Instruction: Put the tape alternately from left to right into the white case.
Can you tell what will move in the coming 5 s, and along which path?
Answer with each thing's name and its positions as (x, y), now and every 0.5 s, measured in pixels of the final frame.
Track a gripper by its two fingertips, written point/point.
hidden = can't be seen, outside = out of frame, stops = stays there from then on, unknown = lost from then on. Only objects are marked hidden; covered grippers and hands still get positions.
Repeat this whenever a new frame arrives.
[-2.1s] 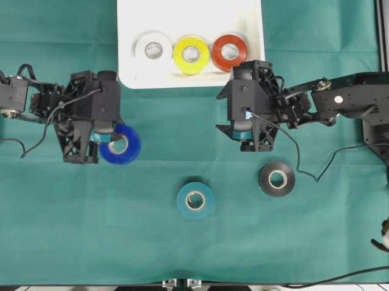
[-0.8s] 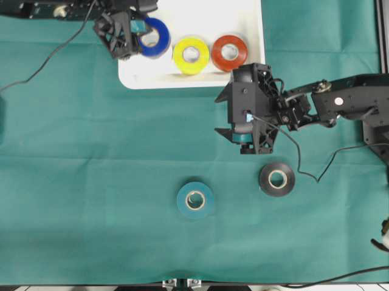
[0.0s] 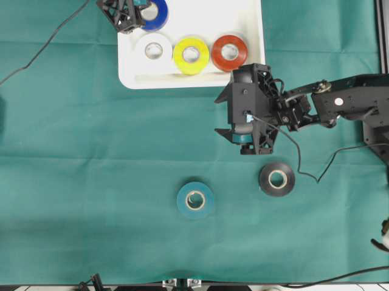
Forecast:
robot's left gripper: outside/(150, 0) outside/(150, 1) outside/(152, 15) outside/(144, 27) (131, 37)/(133, 71) (133, 79)/(128, 113) (132, 80)/(127, 113) (131, 81)/(126, 114) (131, 84)/(126, 117) (131, 85)/(126, 118) (133, 87)/(128, 121)
robot's right gripper: (216, 133)/(219, 99) (216, 133)/(219, 99) (216, 133)/(219, 99) (216, 133)/(219, 99) (216, 133)/(219, 99) (216, 133)/(219, 99) (216, 133)/(219, 99) (223, 140)/(224, 106) (250, 157)/(248, 124) (266, 179)/(261, 145) (276, 182)/(270, 149)

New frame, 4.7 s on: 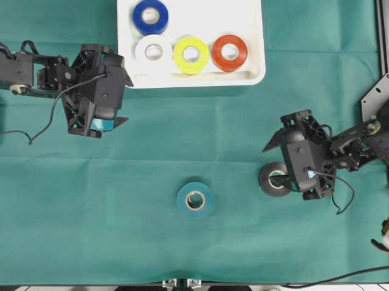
black tape roll: (277, 179) (277, 179) (276, 179) (269, 180) (262, 174) (252, 139) (243, 97) (237, 60) (231, 24) (231, 15) (233, 14)
robot's left gripper: (132, 87)/(126, 120) (132, 88)/(127, 121) (132, 89)/(127, 122) (131, 89)/(126, 122) (129, 90)/(125, 123) (130, 93)/(125, 126) (131, 96)/(125, 129) stops
robot's right gripper: (272, 182)/(266, 149) (276, 183)/(270, 151) (273, 179)/(270, 157) (269, 175)/(267, 166) (262, 174)/(261, 163) (250, 135)/(250, 125) (246, 82)/(249, 72) (241, 42)/(245, 33) (232, 11)/(237, 4) (236, 3)/outside (237, 4)/outside

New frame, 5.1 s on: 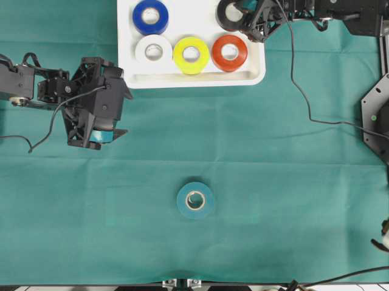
robot's left gripper: (132, 99)/(126, 132) (132, 99)/(126, 132) (132, 99)/(126, 132) (132, 100)/(126, 132) (132, 101)/(126, 133) (132, 107)/(125, 140) (138, 121)/(132, 155) (152, 135)/(146, 168) (176, 152)/(173, 184) (187, 159)/(191, 190) (190, 171)/(194, 202)
robot's right gripper: (237, 4)/outside (231, 13)/outside (234, 19)/outside (237, 55)/(250, 26) (245, 106)/(250, 73) (248, 111)/(252, 79) (248, 112)/(251, 79) (248, 112)/(251, 80) (247, 113)/(251, 80) (245, 113)/(248, 81) (244, 113)/(247, 81)

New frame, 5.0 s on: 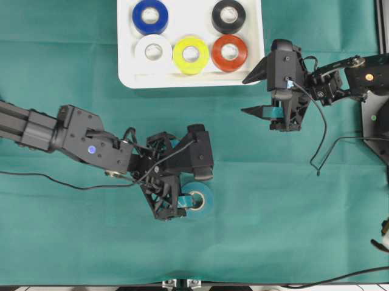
teal tape roll: (195, 200) (195, 200) (195, 200) (195, 199) (193, 192) (181, 201) (180, 185) (185, 132) (190, 80) (188, 41) (180, 12)
robot's left gripper: (190, 171)/(194, 202) (191, 170)/(195, 200) (191, 170)/(195, 199) (190, 179)/(192, 190) (190, 180)/(191, 183) (181, 186)/(181, 189) (180, 172)/(181, 175) (189, 122)/(190, 125) (196, 70)/(196, 73) (188, 25)/(189, 28) outside

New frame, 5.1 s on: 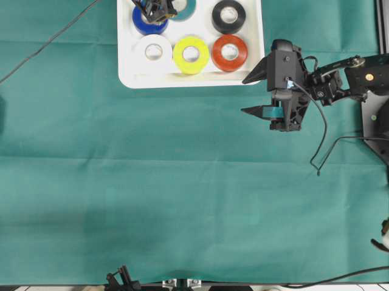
teal tape roll: (178, 4) (181, 6) (186, 11) (191, 19) stops
robot's left gripper: outside outside outside/(187, 6) outside/(187, 5) outside/(179, 20) (162, 41)/(164, 63) (156, 78)/(155, 100) (151, 82)/(149, 105) (140, 82)/(138, 105) (124, 81)/(123, 104) (108, 79)/(107, 103)
robot's right gripper: (244, 113)/(247, 81) (243, 113)/(247, 81) (244, 113)/(247, 81) (244, 113)/(247, 81) (244, 113)/(247, 81) (243, 113)/(247, 81) (243, 113)/(247, 81) (243, 113)/(247, 81) (245, 112)/(249, 79) (257, 112)/(260, 79) (276, 113)/(279, 79)

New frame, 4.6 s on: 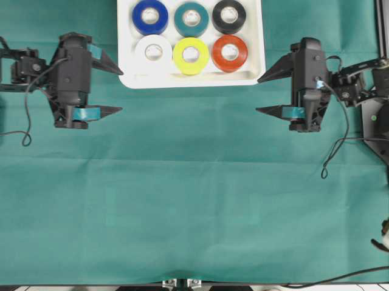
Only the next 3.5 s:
robot's left gripper: (122, 80)/(120, 104) (106, 79)/(104, 103) (90, 78)/(89, 102) (69, 76)/(69, 101) (47, 73)/(48, 99) (43, 73)/(44, 99) stops
robot's right gripper: (259, 112)/(262, 79) (279, 113)/(282, 79) (298, 112)/(300, 77) (311, 113)/(313, 78) (312, 113)/(314, 78) (315, 111)/(316, 75) stops

